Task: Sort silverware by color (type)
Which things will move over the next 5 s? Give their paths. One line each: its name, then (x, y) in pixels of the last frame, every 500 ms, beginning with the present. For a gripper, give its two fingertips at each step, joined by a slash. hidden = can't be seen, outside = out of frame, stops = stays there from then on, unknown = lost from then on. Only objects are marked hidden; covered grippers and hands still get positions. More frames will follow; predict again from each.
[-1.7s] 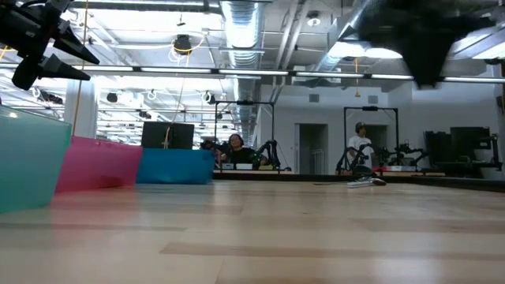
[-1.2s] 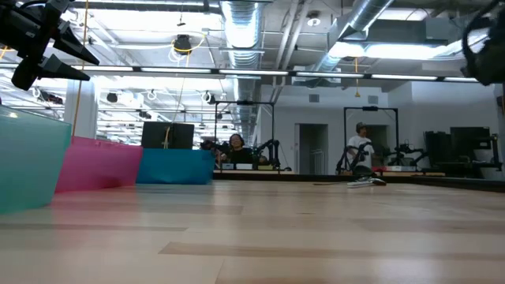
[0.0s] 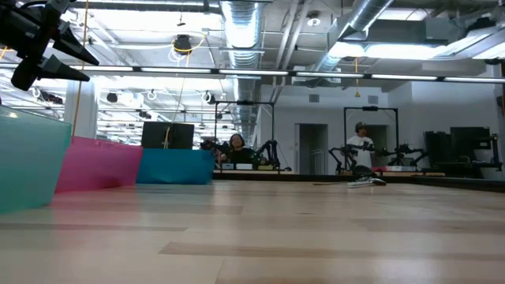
black plastic spoon: hidden hidden hidden hidden hidden hidden hidden (280, 100) (242, 63) (232, 44) (213, 35)
robot's right gripper: outside outside outside outside outside outside (398, 135)/(402, 137) (270, 97)/(273, 100) (223, 58)/(224, 61) (214, 38)/(215, 42) (202, 30)/(203, 34)

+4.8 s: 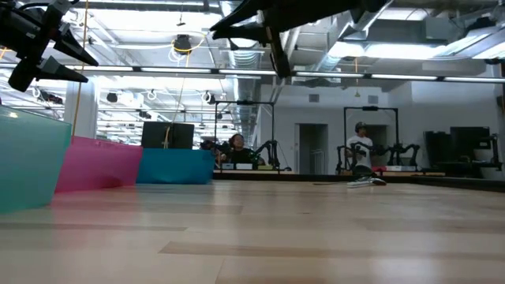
black plastic spoon: (229, 38) (189, 30) (150, 22) (71, 40) hidden hidden hidden hidden hidden hidden hidden
robot's right gripper: (209, 33)/(210, 36) (176, 31)/(177, 35) (122, 5)/(123, 9) (55, 22)/(57, 27) outside outside outside outside outside (10, 118)/(13, 122) (36, 132)/(38, 135)

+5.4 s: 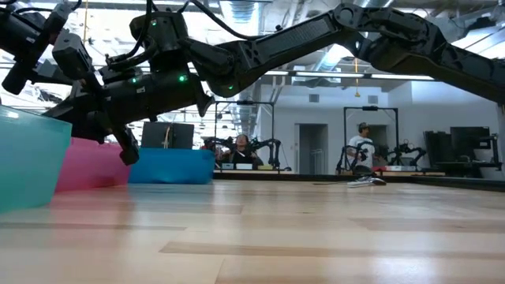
black plastic spoon: hidden hidden hidden (41, 88) (75, 49) (106, 62) (70, 92) (52, 105) (48, 98) hidden hidden
robot's right gripper: (42, 137)/(45, 140) (42, 147)/(45, 149) (35, 138)/(38, 140) (14, 116)/(17, 120) (87, 61)/(89, 62) (115, 95)/(117, 94) (99, 116)/(99, 114) (97, 140)/(97, 137) (94, 143)/(94, 139) (89, 143)/(91, 134) (86, 139)/(96, 125)

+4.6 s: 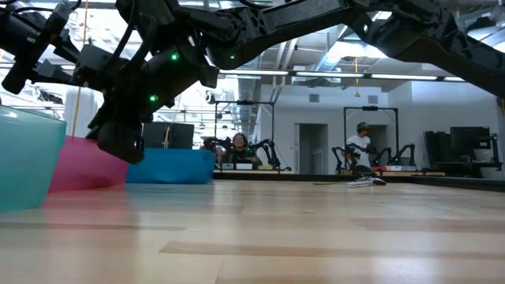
robot's right gripper: (89, 143)/(92, 132) (88, 135)/(99, 123) (94, 94)/(110, 91) (143, 39)/(159, 46) (236, 75)/(247, 77) (279, 49)/(286, 52) (321, 27)/(328, 30) (328, 52)/(337, 57) (352, 127)/(366, 129) (364, 153)/(380, 157) (349, 170)/(365, 176)

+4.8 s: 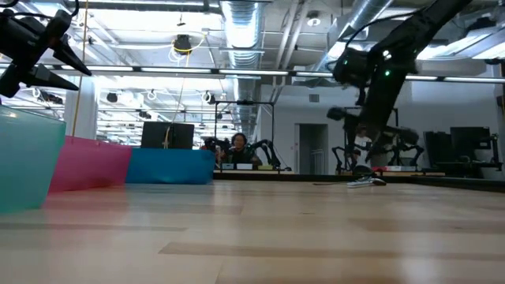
silver fork: (361, 185) (361, 185) (361, 185) (363, 185) (369, 185) (364, 181) (331, 161) (297, 142) (282, 126) (271, 112) (271, 113)
robot's right gripper: (350, 155)/(366, 161) (351, 170)/(367, 175) (361, 178)/(378, 182) (370, 189)/(376, 190) (374, 191)/(377, 191) (369, 189)/(371, 189) (339, 181)/(341, 182) (293, 151)/(295, 153) (270, 121)/(271, 122) (264, 110)/(265, 112) (264, 110)/(265, 112)

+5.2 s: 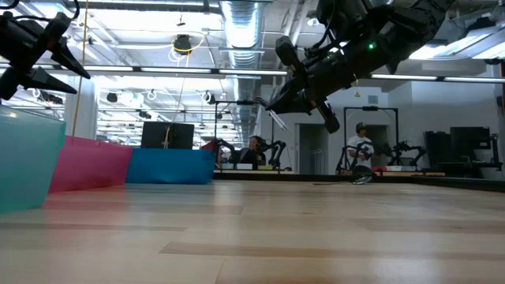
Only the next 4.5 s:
silver fork: (271, 113) (271, 113) (275, 121) (270, 104) (257, 88) (232, 72) (211, 73) (192, 85) (173, 96) (169, 113)
robot's right gripper: (265, 111)/(266, 112) (262, 111)/(263, 112) (268, 120)/(270, 121) (264, 107)/(265, 109) (255, 72)/(256, 74) (240, 55)/(241, 56) (187, 57)/(187, 58) (162, 71)/(163, 72) (161, 81)/(162, 82) (160, 108)/(161, 109)

